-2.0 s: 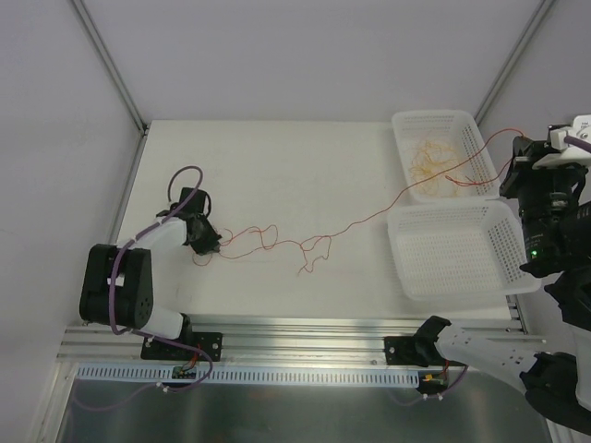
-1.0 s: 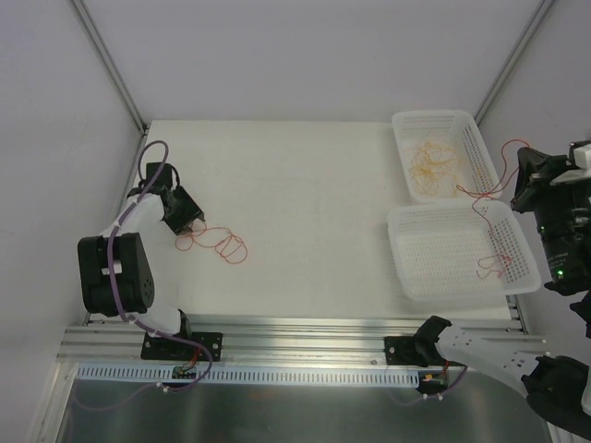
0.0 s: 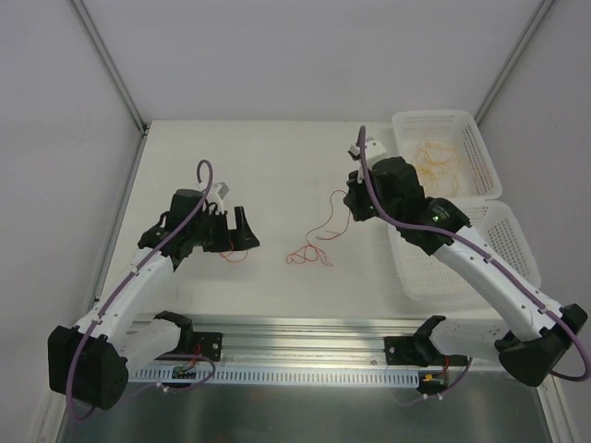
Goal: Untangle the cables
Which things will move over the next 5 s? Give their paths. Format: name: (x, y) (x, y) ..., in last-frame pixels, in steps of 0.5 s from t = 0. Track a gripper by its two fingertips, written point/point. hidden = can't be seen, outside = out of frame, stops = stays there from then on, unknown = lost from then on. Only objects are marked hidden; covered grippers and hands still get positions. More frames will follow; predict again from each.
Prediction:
thin red cable: (319, 239) (327, 238) (334, 238) (338, 233) (338, 224) (340, 216) (344, 213) (344, 204) (347, 195) (361, 208) (380, 227)
robot's left gripper: (232, 243)/(258, 241) (265, 246)/(290, 252) (281, 254)/(298, 265) (290, 252)/(291, 253) (259, 220)/(260, 220) (234, 223)/(235, 223) (212, 228)/(213, 227) (168, 210)/(169, 209) (137, 203)/(138, 203) (187, 188)/(188, 188) (273, 199)/(274, 199)
robot's right gripper: (346, 198)/(346, 198) (375, 201)/(375, 201) (382, 207)/(382, 207) (384, 206)/(384, 206) (416, 202)/(416, 202) (429, 201)/(429, 201) (450, 197)/(450, 197) (477, 191)/(477, 191) (503, 187)/(503, 187) (489, 181)/(489, 181) (477, 206)/(491, 214)

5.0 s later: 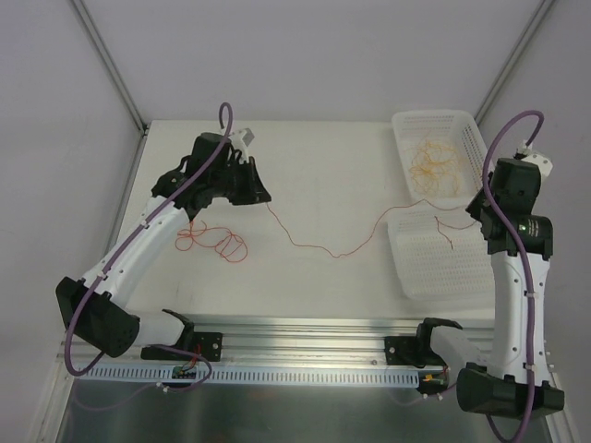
thin red cable: (380, 227) (368, 234) (368, 234) (370, 235) (389, 220) (435, 214) (447, 246) (445, 260) (448, 261) stops
thin red cable: (204, 234) (204, 234) (204, 234) (204, 234) (204, 234) (204, 234) (204, 234) (204, 234) (204, 234) (204, 234) (241, 237)
shorter thin red cable: (223, 243) (223, 243) (223, 243) (223, 243) (223, 243) (223, 243) (223, 243) (223, 243) (223, 243) (224, 244) (279, 230)
robot's left gripper: (269, 197)/(270, 197) (290, 201)/(291, 201) (291, 199)/(292, 199) (285, 199)/(286, 199) (238, 196)/(272, 197) (208, 226)/(243, 224) (200, 241)/(234, 238) (201, 239)/(234, 237) (207, 247)/(238, 243) (233, 247)/(250, 247) (292, 222)/(293, 222)
robot's right gripper: (481, 204)/(489, 209) (394, 207)/(421, 207) (336, 254)/(353, 240) (337, 251)/(337, 251) (381, 198)/(381, 198) (485, 191)/(485, 191) (502, 222)/(502, 222) (474, 234)/(496, 259) (418, 201)/(451, 214) (365, 238)/(394, 239) (368, 246)/(396, 241)

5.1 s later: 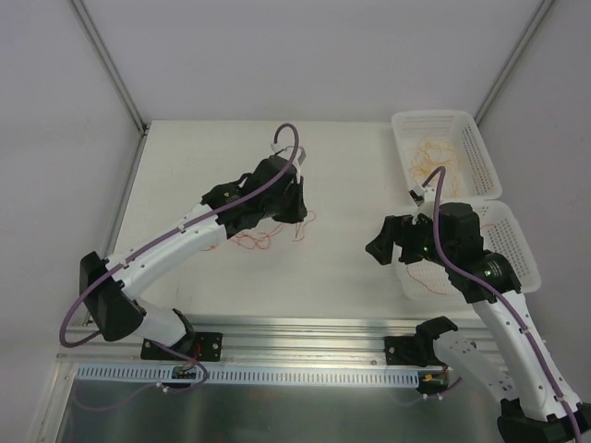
thin red cable: (247, 238) (334, 243) (353, 248) (354, 250) (352, 250) (341, 251) (330, 259) (316, 274) (316, 274) (315, 272) (326, 236)
shorter thin red cable: (287, 228) (319, 227) (323, 233) (319, 236) (318, 236) (308, 234) (288, 239) (266, 255) (266, 259) (265, 259) (253, 245)
robot's left gripper: (304, 212)/(305, 212) (316, 202)/(317, 202) (314, 216)/(315, 216) (310, 218)/(311, 218) (308, 218)/(309, 218) (279, 214)/(280, 214) (234, 218)/(235, 217) (223, 221)/(224, 221) (221, 236)/(223, 235) (219, 236)/(220, 236) (190, 227)/(191, 227)
robot's right gripper: (367, 247)/(396, 241) (355, 246)/(379, 235) (337, 246)/(356, 244) (323, 241)/(338, 239) (323, 238)/(328, 236) (328, 236)/(328, 236) (346, 227)/(346, 227) (344, 227)/(349, 225) (325, 270)/(342, 268) (317, 267)/(326, 264) (344, 229)/(344, 229)

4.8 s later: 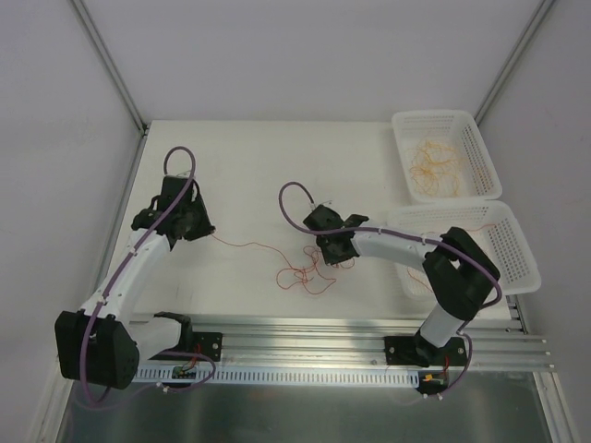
thin red cable: (318, 267) (343, 174) (392, 198) (434, 201) (470, 200) (447, 221) (434, 230) (437, 250) (439, 262) stops
shorter thin red cable: (268, 258) (225, 221) (220, 256) (208, 264) (195, 269) (196, 274) (197, 275) (197, 275) (197, 275) (199, 278) (221, 281)
robot's left gripper: (210, 230)/(211, 229) (166, 238)/(167, 238) (158, 246)/(159, 245) (129, 249)/(130, 248) (139, 246)/(141, 245) (180, 237)/(199, 224) (194, 242)/(221, 232) (196, 242)/(223, 233) (187, 255)/(213, 240) (195, 277)/(212, 264) (234, 272)/(235, 272)
robot's right gripper: (334, 259)/(334, 259) (406, 143)/(406, 143) (453, 142)/(453, 142) (526, 153)/(526, 153) (491, 172)/(491, 172) (459, 186)/(459, 186) (461, 193)/(461, 193) (447, 236)/(474, 244) (415, 217)/(449, 227) (382, 225)/(413, 228) (358, 232)/(386, 232)

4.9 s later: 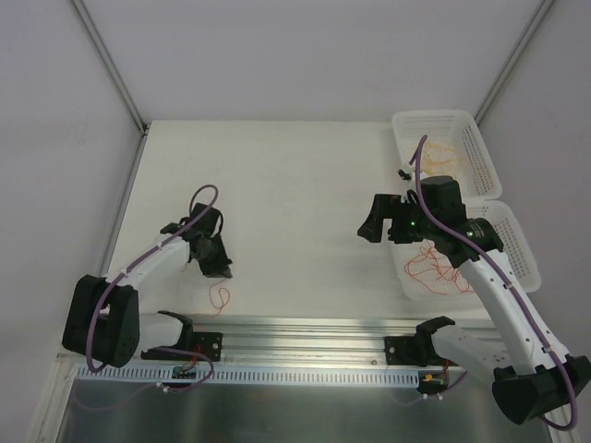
shorter thin red cable: (212, 283) (278, 264) (320, 252) (325, 252) (326, 255) (329, 259) (352, 235) (423, 207) (456, 219) (435, 252) (429, 261)
robot's left gripper: (230, 275)/(231, 274) (308, 248)/(309, 248) (334, 249)/(335, 249) (338, 251)/(339, 252) (340, 247)/(341, 247) (342, 248)/(343, 249) (323, 240)/(341, 252) (242, 224)/(274, 229) (197, 241)/(231, 241) (197, 243)/(231, 244) (195, 238)/(230, 237)
robot's right gripper: (360, 232)/(388, 231) (343, 229)/(367, 233) (342, 236)/(362, 248) (346, 229)/(364, 242) (344, 228)/(360, 240) (340, 236)/(344, 238) (358, 212)/(358, 212) (444, 175)/(444, 175) (469, 218)/(469, 218) (437, 247)/(457, 270) (460, 211)/(489, 236)

